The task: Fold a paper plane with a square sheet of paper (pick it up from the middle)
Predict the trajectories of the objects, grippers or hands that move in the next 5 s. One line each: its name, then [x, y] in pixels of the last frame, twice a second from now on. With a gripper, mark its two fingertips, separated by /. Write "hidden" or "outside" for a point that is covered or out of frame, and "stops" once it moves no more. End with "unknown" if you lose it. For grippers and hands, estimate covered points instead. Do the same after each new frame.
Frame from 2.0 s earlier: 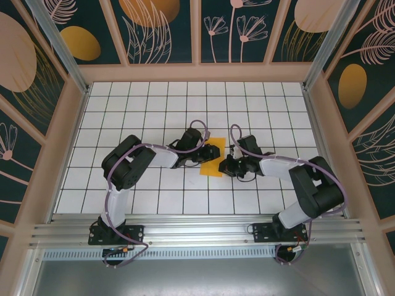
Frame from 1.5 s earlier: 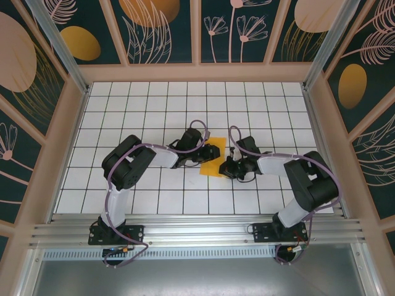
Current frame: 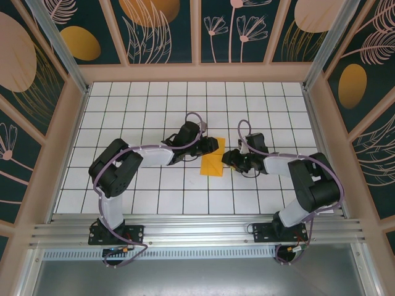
orange paper sheet: [213, 157] [213, 157] [213, 156] [213, 156] [215, 156] [221, 156] [228, 157] [223, 158] [218, 159] stops
robot's left gripper: [213, 147]/[218, 145] [213, 152]/[216, 151] [210, 156]/[212, 155] [210, 156]/[212, 155] [206, 154]/[209, 153] [178, 143]/[183, 140] [152, 149]/[157, 144] [150, 151]/[156, 145] [205, 148]/[208, 146] [208, 155]/[211, 154] [208, 157]/[211, 156]
robot's right gripper: [222, 160]/[227, 164] [221, 159]/[225, 162] [220, 159]/[224, 162] [218, 158]/[222, 161] [220, 158]/[220, 158] [229, 139]/[229, 139] [219, 159]/[219, 159] [195, 163]/[205, 162] [232, 155]/[238, 159] [226, 159]/[232, 162] [225, 159]/[230, 162]

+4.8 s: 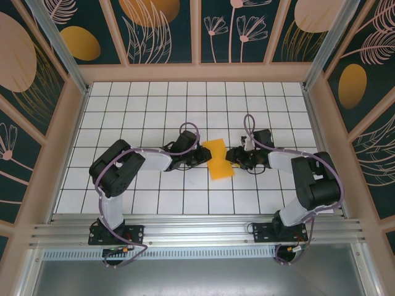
robot's left gripper: [207, 158]/[211, 156] [207, 157]/[211, 156] [207, 158]/[210, 156] [207, 158]/[211, 156] [207, 158]/[211, 157] [207, 157]/[211, 156] [207, 156]/[217, 160] [215, 169]/[226, 179] [217, 169]/[225, 177] [220, 170]/[220, 170] [220, 169]/[220, 169]
robot's right gripper: [225, 158]/[231, 161] [226, 156]/[231, 159] [225, 156]/[229, 159] [224, 156]/[229, 159] [222, 152]/[226, 156] [223, 153]/[224, 154] [224, 156]/[224, 156] [223, 156]/[224, 157] [223, 155]/[223, 156] [224, 156]/[224, 157] [223, 155]/[226, 158]

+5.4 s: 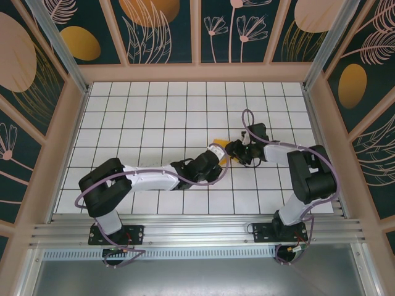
robot's right gripper: [225, 152]/[231, 157] [227, 147]/[232, 151] [220, 144]/[221, 145] [219, 148]/[220, 149] stops

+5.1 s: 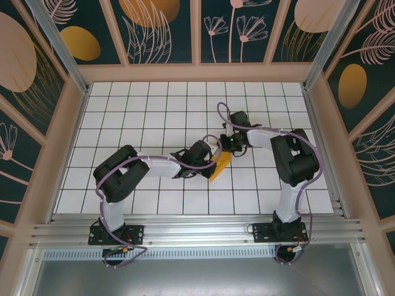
robot's left gripper: [213, 167]/[214, 167] [214, 167]/[214, 167] [213, 167]/[214, 167] [213, 167]/[214, 167] [213, 167]/[214, 167] [213, 167]/[214, 167] [213, 167]/[214, 167] [213, 167]/[213, 167] [213, 167]/[213, 167] [203, 158]/[212, 160] [221, 160]/[224, 160]
robot's right gripper: [218, 148]/[220, 149] [227, 142]/[229, 143] [222, 161]/[223, 161] [221, 164]/[221, 165] [222, 164]/[222, 164] [225, 162]/[225, 162] [227, 160]/[227, 160] [225, 156]/[225, 156] [221, 160]/[221, 160] stops

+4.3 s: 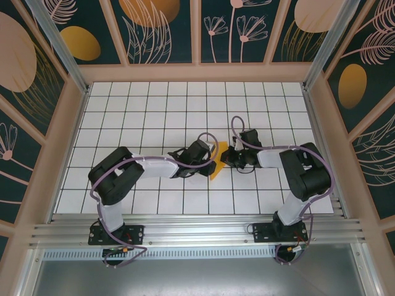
robot's left gripper: [207, 164]/[213, 166] [215, 157]/[219, 157] [224, 159]/[225, 159] [215, 166]/[216, 166] [221, 166]/[221, 166] [219, 168]/[220, 168] [217, 171]/[217, 171] [216, 174]/[216, 174] [211, 180]/[212, 180] [221, 163]/[222, 163] [217, 170]/[217, 170]

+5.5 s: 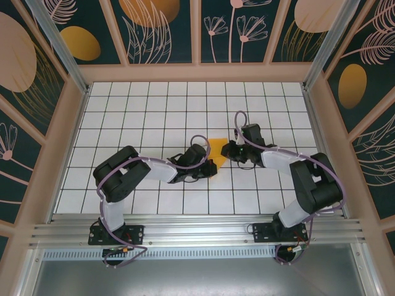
robot's left gripper: [215, 170]/[216, 170] [215, 170]/[216, 170] [215, 170]/[216, 170] [215, 171]/[216, 170] [215, 171]/[215, 171] [215, 171]/[216, 171] [214, 172]/[215, 172] [212, 176]/[212, 176] [204, 181]/[205, 181] [215, 160]/[216, 160] [211, 161]/[212, 161]
robot's right gripper: [221, 152]/[222, 153] [219, 164]/[220, 164] [223, 159]/[223, 160] [228, 154]/[228, 154] [232, 148]/[233, 149] [218, 154]/[219, 154] [219, 158]/[219, 158] [219, 158]/[219, 158] [219, 157]/[219, 157] [224, 147]/[227, 149] [226, 153]/[231, 156]

